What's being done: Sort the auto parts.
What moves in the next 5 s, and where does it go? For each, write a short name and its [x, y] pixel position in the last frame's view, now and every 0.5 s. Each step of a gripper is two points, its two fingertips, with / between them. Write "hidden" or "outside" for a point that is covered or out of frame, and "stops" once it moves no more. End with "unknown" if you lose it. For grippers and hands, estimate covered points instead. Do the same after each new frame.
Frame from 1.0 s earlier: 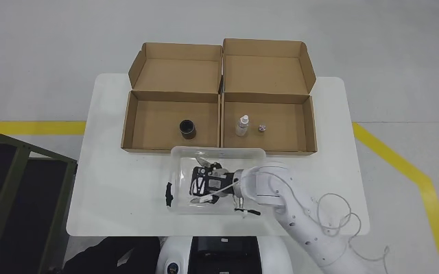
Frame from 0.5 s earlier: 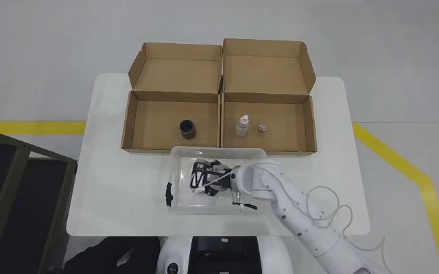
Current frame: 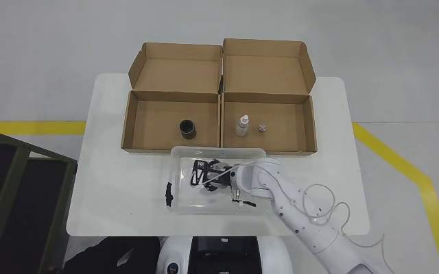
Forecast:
silver metal cylinder: hidden hidden [181, 162] [179, 148] [174, 123] [178, 121] [171, 126] [183, 125] hidden hidden hidden
robot's right gripper: [195, 184]/[199, 164] [191, 179]/[193, 166] [180, 176]/[183, 162] [166, 144]/[172, 127] [163, 124]/[172, 104] [174, 130]/[183, 107] [164, 134]/[171, 114] [174, 130]/[181, 116] [190, 126]/[196, 115] [194, 125]/[200, 116] [197, 127]/[203, 118]

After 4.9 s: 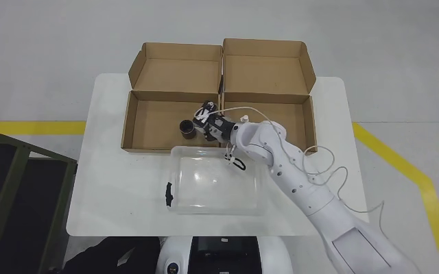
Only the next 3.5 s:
robot's right gripper: [196, 127]/[203, 118] [197, 129]/[203, 119] [196, 132]/[205, 118] [188, 128]/[197, 111] [187, 135]/[207, 103] [214, 146]/[245, 106] [249, 159]/[287, 125] [280, 170]/[325, 142]

